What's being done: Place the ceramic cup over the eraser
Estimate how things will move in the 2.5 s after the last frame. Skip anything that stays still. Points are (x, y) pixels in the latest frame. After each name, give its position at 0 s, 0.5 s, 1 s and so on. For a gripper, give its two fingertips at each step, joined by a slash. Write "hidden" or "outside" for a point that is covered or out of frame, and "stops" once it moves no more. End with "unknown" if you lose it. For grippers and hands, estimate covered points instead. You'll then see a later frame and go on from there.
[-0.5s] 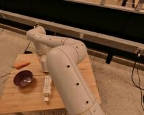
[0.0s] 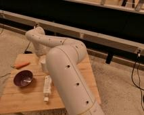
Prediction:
robot's right gripper: (38, 65)/(50, 60) (35, 62)/(48, 56) (35, 61)/(48, 55) stops

